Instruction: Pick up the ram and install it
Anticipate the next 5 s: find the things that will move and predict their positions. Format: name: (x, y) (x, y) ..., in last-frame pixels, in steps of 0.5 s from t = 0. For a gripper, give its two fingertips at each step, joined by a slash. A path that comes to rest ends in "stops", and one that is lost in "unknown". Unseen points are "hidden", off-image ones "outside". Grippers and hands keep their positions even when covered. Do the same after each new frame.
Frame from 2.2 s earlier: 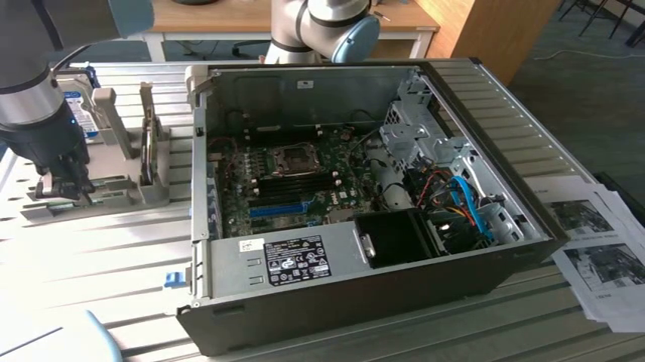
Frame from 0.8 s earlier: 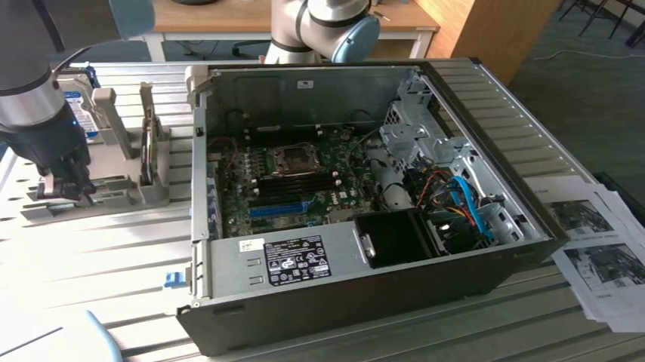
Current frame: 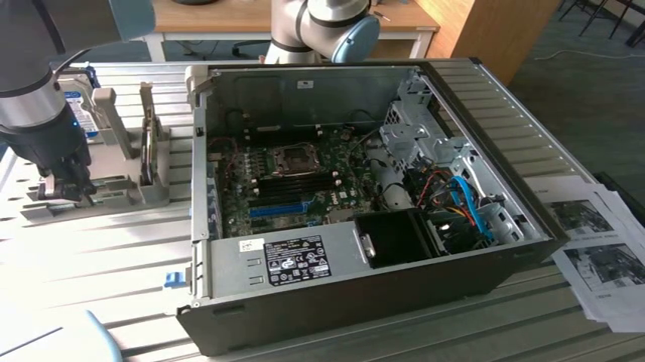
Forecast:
green RAM stick: (76, 202) (76, 202) (76, 202) (76, 202) (76, 202) (76, 202) (75, 202) (74, 200) (73, 198) (70, 195) (67, 192)
black robot gripper: (86, 207)/(92, 193) (86, 207)/(92, 193) (86, 207)/(91, 194) (87, 204)/(89, 196) (87, 202)/(88, 198) (87, 202)/(88, 198) (86, 202)/(87, 198) (85, 200)/(86, 196) (84, 198)/(85, 194) (82, 195)/(83, 191) (79, 192)/(80, 188)

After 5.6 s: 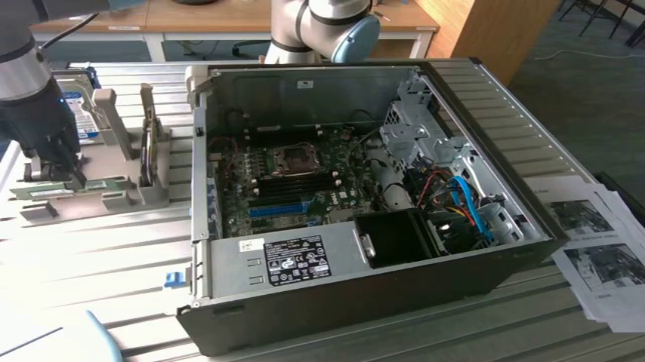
green RAM stick: (63, 188) (60, 184) (56, 179) (52, 174) (47, 168) (43, 162) (38, 156) (33, 149) (28, 143) (23, 138) (19, 132)
black robot gripper: (77, 188)/(78, 184) (73, 184)/(74, 180) (69, 179)/(70, 175) (66, 174)/(67, 170) (61, 167)/(62, 163) (57, 161)/(58, 157) (53, 156)/(54, 152) (48, 149)/(49, 145) (44, 143)/(45, 139) (40, 137)/(41, 133) (36, 130)/(37, 126)

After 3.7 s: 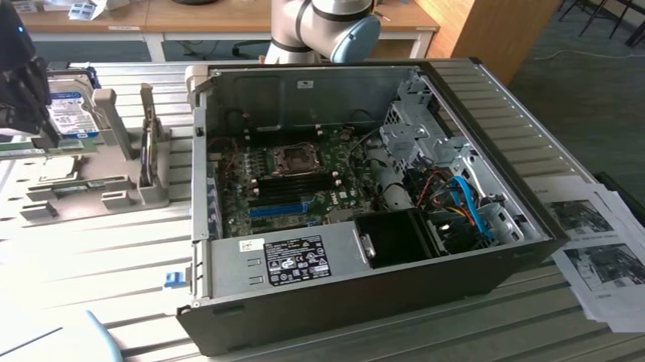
green RAM stick: (30, 147) (26, 141) (22, 135) (17, 130) (13, 124) (9, 119) (5, 114) (2, 110) (3, 109) (8, 108) (16, 108)
black robot gripper: (46, 147)/(47, 143) (42, 140)/(43, 136) (38, 134)/(40, 130) (34, 128)/(36, 124) (30, 121)/(32, 117) (26, 116)/(28, 112) (23, 111)/(25, 107) (20, 107)/(22, 103) (21, 106)/(23, 102) (26, 106)/(28, 101) (34, 105)/(36, 101)

